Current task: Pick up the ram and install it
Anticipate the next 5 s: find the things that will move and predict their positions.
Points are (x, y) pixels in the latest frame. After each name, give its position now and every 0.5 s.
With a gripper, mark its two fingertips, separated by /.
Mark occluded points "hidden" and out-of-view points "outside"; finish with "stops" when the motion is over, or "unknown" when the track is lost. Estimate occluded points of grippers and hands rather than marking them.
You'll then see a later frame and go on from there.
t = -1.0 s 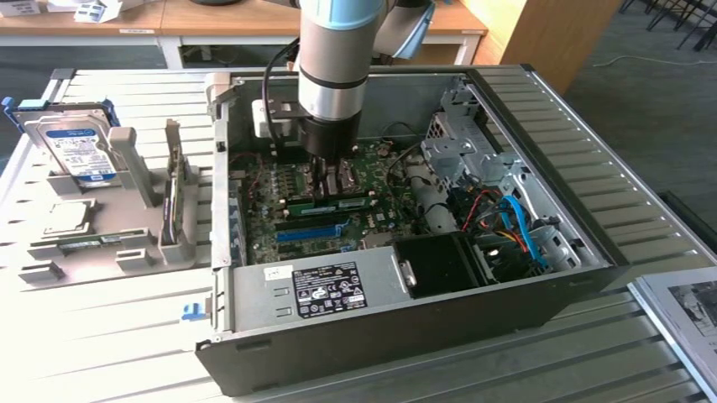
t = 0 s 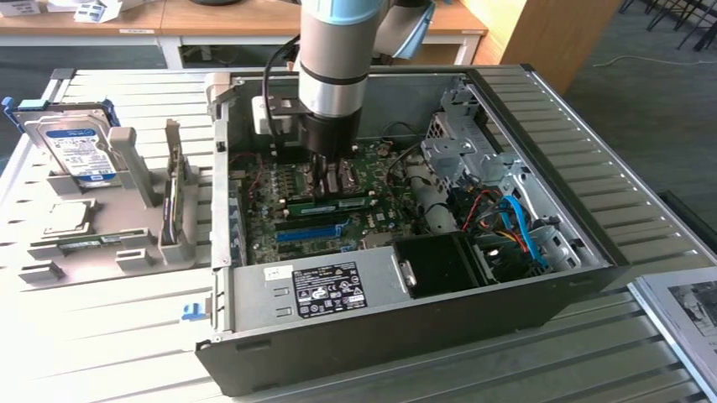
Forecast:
robot gripper: (320, 199)/(335, 193) (319, 196)/(335, 189) (318, 193)/(335, 184) (317, 189)/(336, 178) (316, 184)/(337, 171) (315, 179)/(337, 164) (314, 173)/(338, 157) (313, 168)/(338, 150) (312, 164)/(338, 145) (312, 161)/(338, 141) (312, 159)/(338, 136)

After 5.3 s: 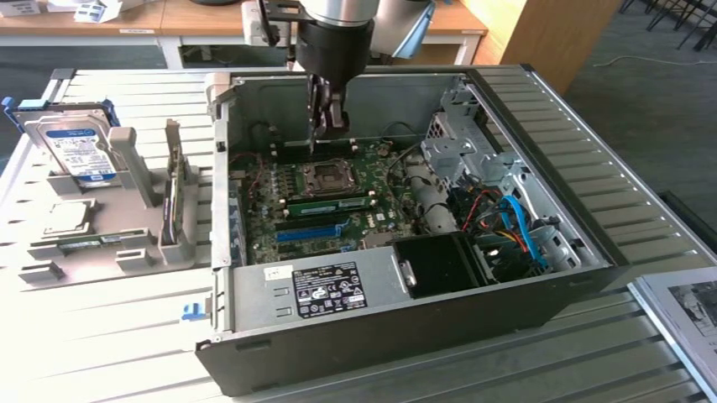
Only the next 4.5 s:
robot gripper: (311, 157)/(338, 133) (314, 155)/(341, 133) (318, 154)/(346, 132) (326, 152)/(355, 132) (330, 152)/(360, 132) (333, 152)/(363, 132) (333, 152)/(363, 132) (333, 152)/(362, 132) (333, 151)/(359, 133) (333, 149)/(355, 135)

